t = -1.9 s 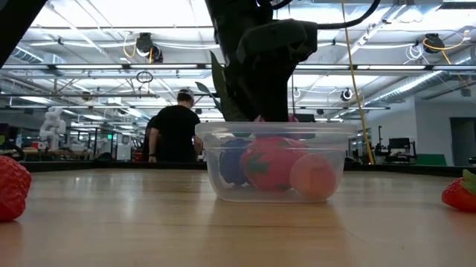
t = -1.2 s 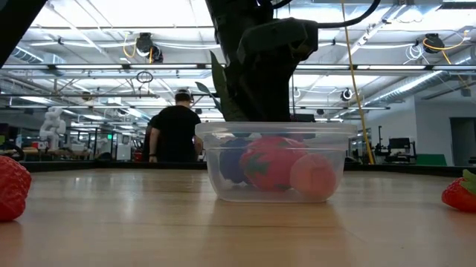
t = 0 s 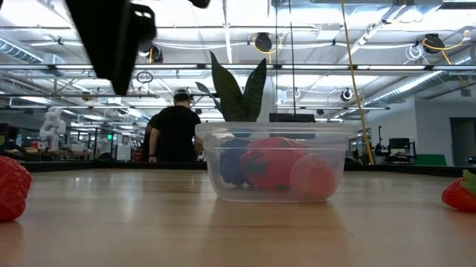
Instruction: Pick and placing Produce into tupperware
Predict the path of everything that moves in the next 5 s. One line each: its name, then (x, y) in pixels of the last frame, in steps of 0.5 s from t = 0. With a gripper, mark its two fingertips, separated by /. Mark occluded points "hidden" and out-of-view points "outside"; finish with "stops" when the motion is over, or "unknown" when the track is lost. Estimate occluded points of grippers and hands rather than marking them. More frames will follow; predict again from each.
red strawberry: (7, 188) (7, 188) (7, 188) (7, 188) (8, 188) (10, 188) (10, 188) (10, 188) (14, 186) (16, 186) (34, 150)
robot's left gripper: (121, 95)/(104, 80) (84, 85)/(20, 36) (32, 145)/outside (24, 185)/outside (34, 194)/outside (46, 196)/outside (46, 196)/outside (41, 194)/outside (33, 198)/outside (24, 200)/outside (23, 200)/outside

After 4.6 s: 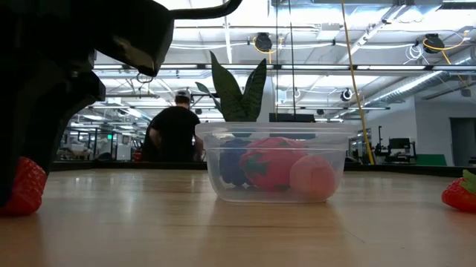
red strawberry: (16, 185) (38, 141) (59, 96) (201, 55) (250, 87) (249, 125) (250, 144) (251, 150) stops
robot's left gripper: (24, 200)/outside (25, 199)/outside (75, 124)/(55, 117) (216, 66)/(216, 55) (252, 94)/(256, 91) (250, 132)/(254, 132) (253, 139)/(256, 139) (254, 143)/(259, 143) stops

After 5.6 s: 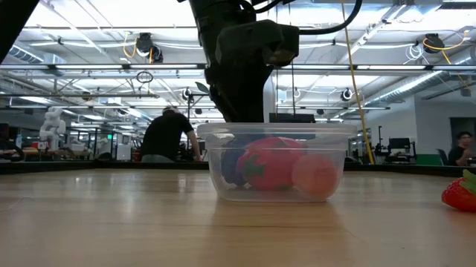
robot's left gripper: (255, 142)/(261, 141) (254, 142)/(261, 140) (253, 133)/(263, 129) (225, 59)/(228, 49) (166, 54)/(158, 51) (140, 87)/(130, 94) (109, 71)/(109, 76) stops
robot's right gripper: outside outside outside outside outside (435, 14)/(411, 35) outside outside outside outside outside

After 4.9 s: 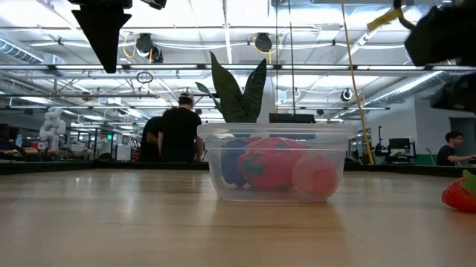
small orange peach: hidden hidden hidden hidden hidden hidden hidden hidden hidden (377, 46) (306, 58)
robot's left gripper: (109, 70)/(110, 74) (109, 70)/(110, 74) (109, 70)/(110, 74) (109, 70)/(110, 74) (109, 70)/(110, 74) (109, 70)/(110, 74) (109, 70)/(110, 74) (110, 70)/(109, 74) (110, 69)/(108, 74) (120, 61)/(116, 65) (111, 52)/(108, 54)
robot's right gripper: outside outside outside outside outside outside outside outside outside (383, 53)/(370, 65) (303, 48)/(295, 57)

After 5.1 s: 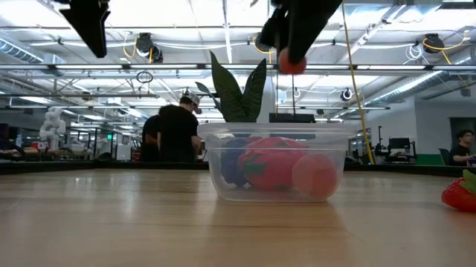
small orange peach: (292, 61) (285, 89) (278, 118) (278, 131) (278, 133) hidden hidden hidden hidden hidden hidden
robot's left gripper: (105, 56)/(102, 59) (98, 68)/(95, 73) stops
robot's right gripper: (296, 61)/(289, 69) (271, 100)/(266, 107) (280, 122)/(274, 127) (281, 136)/(274, 140) (282, 135)/(273, 140) (281, 133)/(271, 139) (367, 69)/(348, 85) (454, 93)/(417, 110) outside/(454, 162) outside/(453, 177) outside/(444, 178)

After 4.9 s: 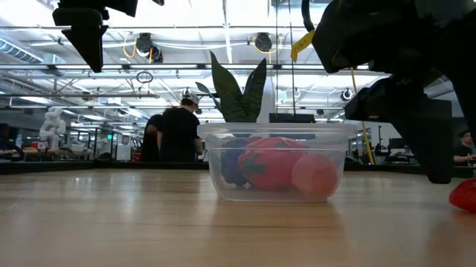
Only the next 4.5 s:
red strawberry: (469, 195) (469, 195) (468, 195) (467, 195) (468, 193) (464, 176) (418, 102) (350, 45) (313, 52) (277, 59)
robot's right gripper: outside/(443, 178) outside/(456, 195) outside/(473, 217) outside outside/(475, 200) outside/(469, 192) (432, 104)/(412, 117) (345, 50)/(334, 65) (301, 41)/(293, 56) (271, 39)/(264, 53)

